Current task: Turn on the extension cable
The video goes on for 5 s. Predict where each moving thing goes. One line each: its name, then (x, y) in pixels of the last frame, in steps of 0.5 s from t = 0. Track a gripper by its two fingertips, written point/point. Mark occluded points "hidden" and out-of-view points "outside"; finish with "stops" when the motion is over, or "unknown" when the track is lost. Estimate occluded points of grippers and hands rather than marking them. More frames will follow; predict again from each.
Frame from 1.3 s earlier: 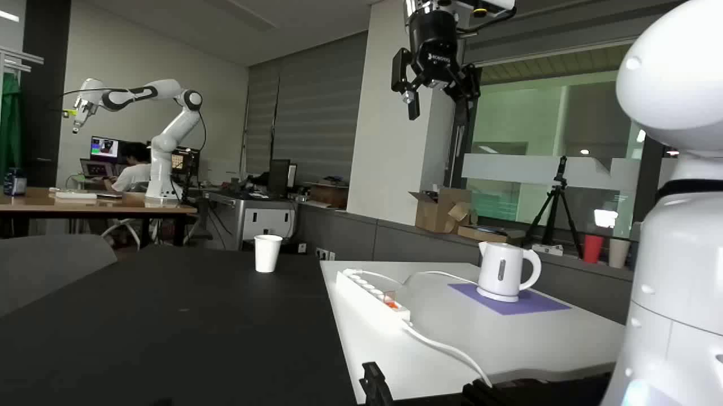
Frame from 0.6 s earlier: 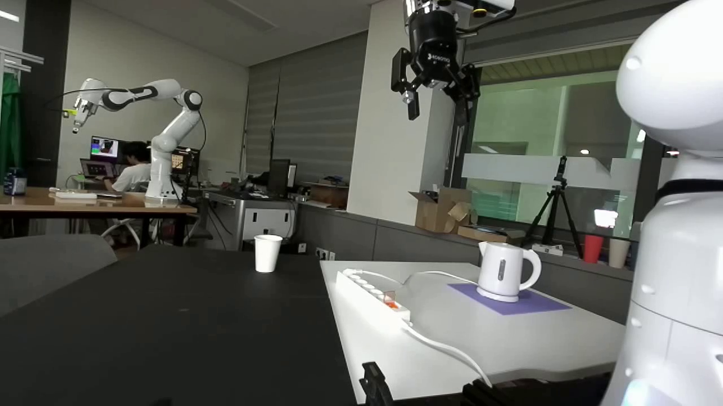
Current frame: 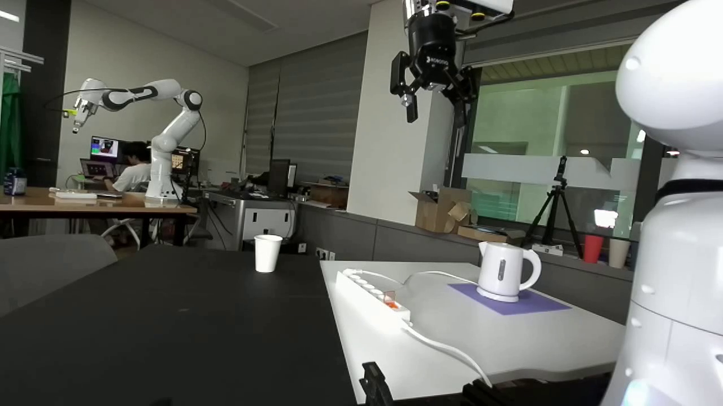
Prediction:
gripper: (457, 126)/(413, 120) (450, 168)/(414, 167) (440, 215)/(422, 215) (432, 223)/(423, 223) (432, 223)/(423, 223) (431, 224)/(424, 224) (422, 233)/(422, 233) (408, 254)/(408, 254) (400, 284)/(400, 284) (392, 294)/(392, 294) (392, 297)/(391, 297)

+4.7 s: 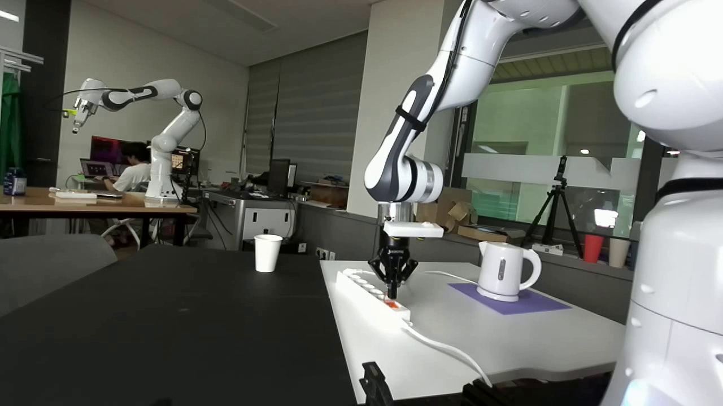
gripper: (392, 297)/(391, 297) (392, 297)/(391, 297) (392, 300)/(392, 300) (392, 303)/(392, 303) (392, 304)/(391, 304) (393, 304)/(393, 304) (397, 304)/(397, 304) (399, 304)/(399, 303) (389, 287)/(388, 287) (403, 280)/(393, 277) (416, 275)/(392, 271)

